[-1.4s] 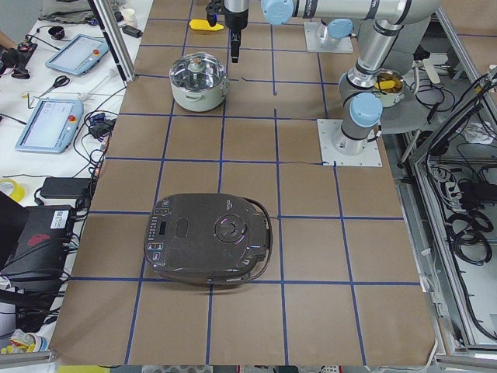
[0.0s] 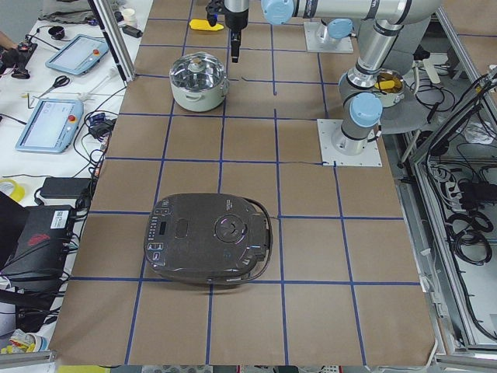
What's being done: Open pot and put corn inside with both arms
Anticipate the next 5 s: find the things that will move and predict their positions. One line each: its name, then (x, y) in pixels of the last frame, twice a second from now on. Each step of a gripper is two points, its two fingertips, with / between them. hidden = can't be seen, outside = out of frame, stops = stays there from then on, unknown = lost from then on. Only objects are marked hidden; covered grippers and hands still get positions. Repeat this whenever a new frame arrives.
glass pot lid: (198, 71) (198, 71) (198, 71) (198, 71) (198, 71) (198, 71) (198, 71) (195, 73) (188, 77) (197, 103) (209, 133)
right gripper: (235, 63)/(235, 57) (232, 64)/(232, 58) (214, 63)/(215, 57) (196, 62)/(196, 56) (184, 63)/(185, 57) (187, 65)/(188, 58) (190, 67)/(191, 60) (189, 70)/(189, 63) (184, 74)/(185, 68) (193, 100)/(194, 95) (204, 131)/(205, 125)

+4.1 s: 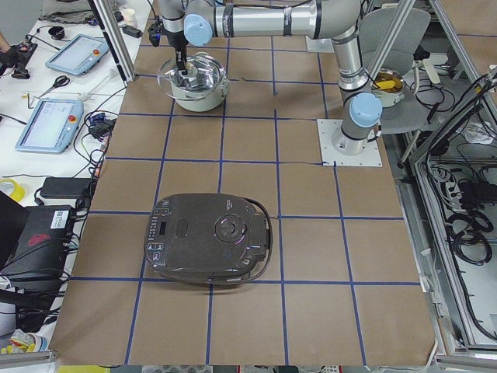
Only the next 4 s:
glass pot lid: (187, 78) (199, 108) (211, 138) (219, 155) stops
yellow corn cob: hidden hidden hidden (191, 52) (194, 71) (199, 82) stops
left gripper: outside outside outside (189, 58)/(190, 51) (192, 73)/(192, 65) (193, 74)/(194, 65) outside outside outside
right gripper: (183, 75)/(184, 69) (195, 105)/(195, 100) (206, 136)/(207, 130) (214, 154)/(215, 148) (214, 152)/(215, 145) (206, 139)/(206, 131) (206, 95)/(207, 88) (213, 65)/(213, 59) (225, 51)/(225, 44)

